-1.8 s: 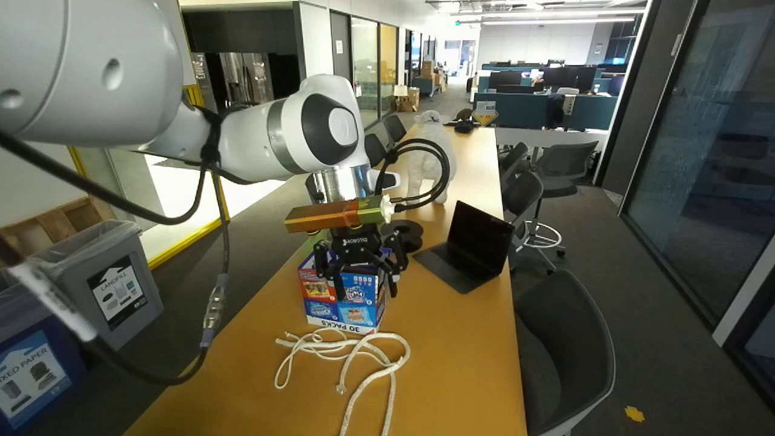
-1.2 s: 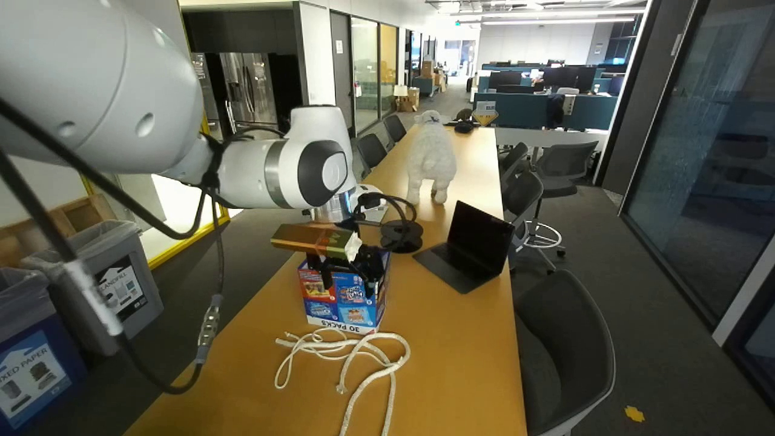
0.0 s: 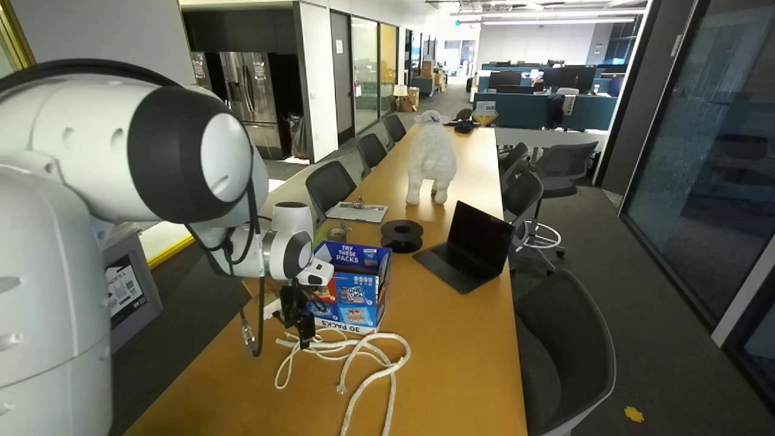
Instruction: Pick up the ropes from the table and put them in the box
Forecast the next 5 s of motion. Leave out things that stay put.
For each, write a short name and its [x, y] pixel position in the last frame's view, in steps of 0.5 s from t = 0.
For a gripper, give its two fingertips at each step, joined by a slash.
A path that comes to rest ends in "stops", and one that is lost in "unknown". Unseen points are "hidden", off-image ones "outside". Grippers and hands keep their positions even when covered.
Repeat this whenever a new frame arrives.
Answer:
long thick white rope: [363, 358] [363, 358] [363, 358] [363, 358] [364, 358] [364, 358] [364, 358] [366, 358] [368, 356] [379, 346] [393, 312]
thin white rope: [321, 351] [321, 351] [321, 351] [321, 351] [321, 351] [321, 350] [322, 349] [324, 348] [327, 347] [346, 335] [368, 302]
short thick white rope: [371, 369] [371, 369] [371, 369] [371, 369] [371, 369] [372, 369] [372, 369] [373, 369] [377, 369] [383, 369] [388, 369]
gripper: [306, 346]/[291, 327] [296, 345]/[289, 324] [289, 352]/[284, 331] [292, 361]/[287, 340] [303, 365]/[298, 344] [309, 362]/[304, 341] [314, 359]/[308, 338] [313, 354]/[309, 342] [314, 349]/[314, 347] [341, 329]/[340, 327] [373, 270]/[372, 268]

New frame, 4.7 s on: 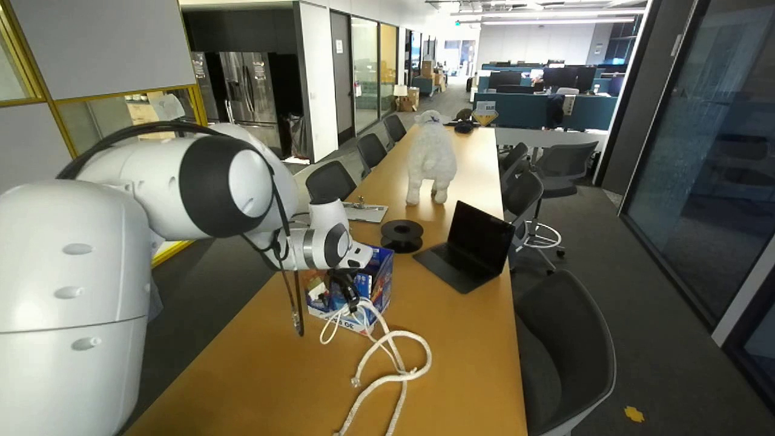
long thick white rope: [385, 342] [396, 297] [392, 238] [384, 184] [356, 212] [328, 240] [324, 263] [327, 287] [332, 305] [338, 314] [342, 320]
thin white rope: [356, 328] [374, 290] [368, 229] [360, 174] [346, 202] [333, 231] [336, 243] [344, 257] [350, 269] [354, 275] [358, 281]
gripper: [354, 310]/[353, 308] [380, 248]/[379, 246] [375, 168]/[375, 167] [360, 101]/[360, 99] [342, 110]/[342, 108] [311, 169]/[312, 168] [317, 196]/[318, 195] [336, 215]/[336, 213] [345, 243]/[345, 241] [349, 253]/[350, 252] [350, 264]/[351, 262]

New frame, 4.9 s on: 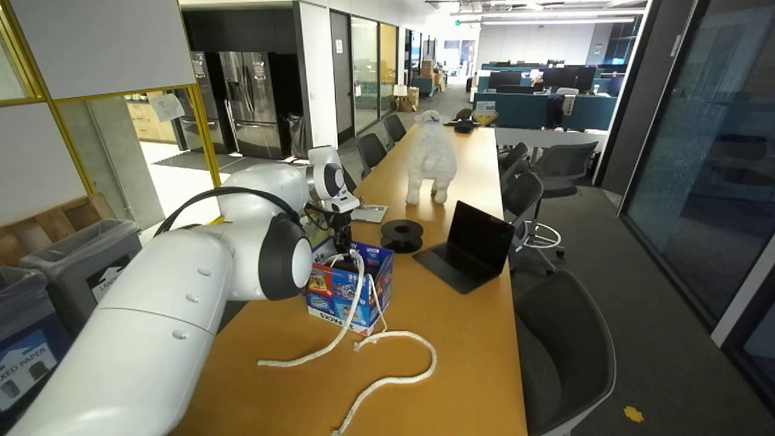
gripper: [350, 261]/[351, 260] [349, 265]/[351, 259] [354, 231]/[352, 220] [374, 210]/[361, 203] [402, 236]/[382, 228] [419, 303]/[394, 292] [416, 382]/[388, 365] [410, 398]/[385, 378] [425, 389]/[404, 367] [428, 395]/[412, 371] [429, 396]/[415, 371]

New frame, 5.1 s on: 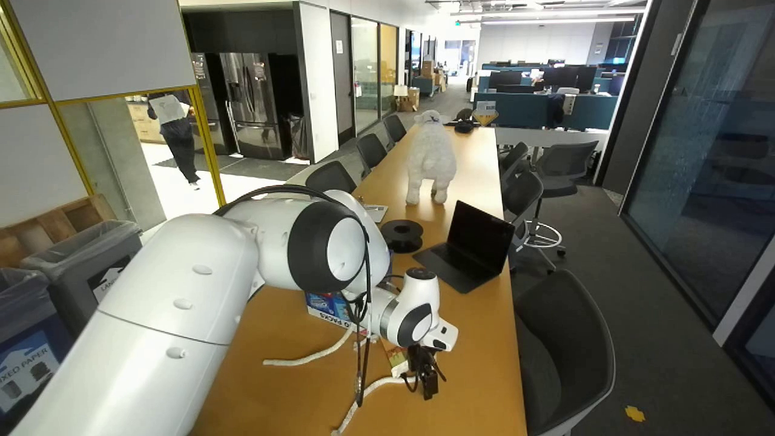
short thick white rope: [390, 371] [390, 371] [390, 371] [390, 372] [392, 361] [399, 316] [394, 260] [380, 192] [340, 176] [304, 206] [302, 218]
gripper: [428, 397]/[415, 371] [428, 399]/[417, 371] [425, 392]/[419, 377] [422, 385]/[421, 382] [423, 368]/[422, 365] [419, 302]/[417, 299] [413, 231]/[411, 229] [390, 158]/[388, 157] [350, 149]/[348, 147] [317, 176]/[315, 174] [317, 189]/[315, 187]

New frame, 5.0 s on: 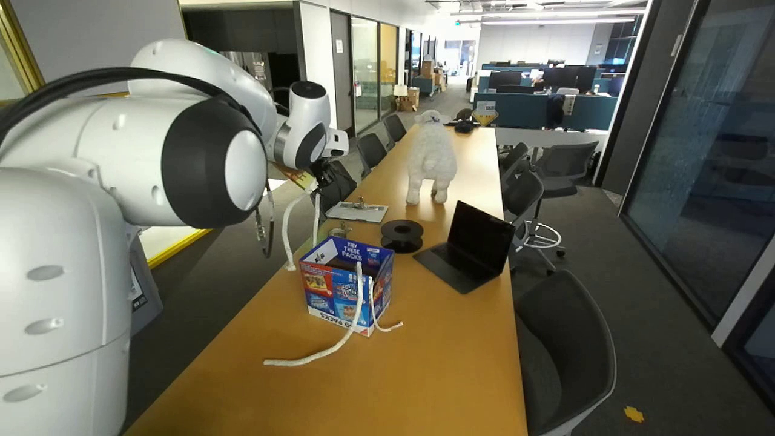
short thick white rope: [302, 218] [326, 204] [336, 209] [340, 216] [335, 225] [340, 219] [337, 223] [337, 240] [340, 253] [342, 263] [342, 267]
gripper: [317, 189]/[315, 187] [344, 174]/[341, 172] [357, 176]/[355, 175] [354, 189]/[352, 187] [349, 191]/[347, 190] [352, 183]/[350, 181] [345, 186]/[342, 184] [344, 197]/[341, 195] [349, 194]/[346, 192] [345, 200]/[342, 198] [337, 217]/[334, 215]

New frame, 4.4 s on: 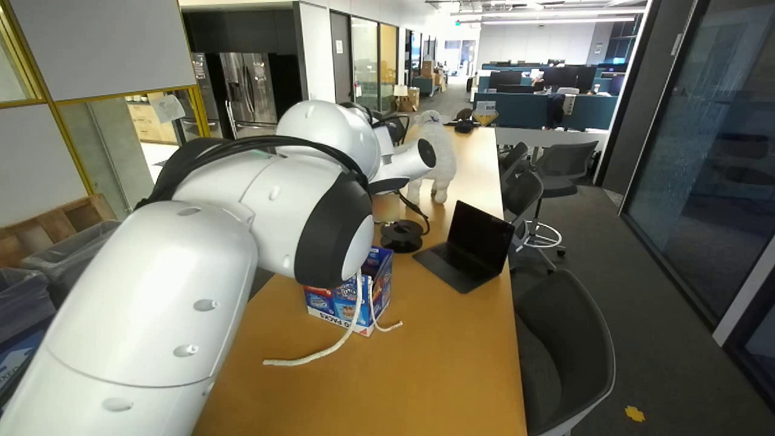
gripper: [346, 197]/[343, 195] [338, 213]/[336, 212] [334, 228]/[332, 227] [339, 245]/[337, 244] [359, 253]/[342, 248] [369, 242]/[339, 237] [370, 273]/[339, 266] [374, 311]/[346, 301] [375, 319]/[350, 309] [384, 318]/[360, 308] [381, 305]/[355, 296]

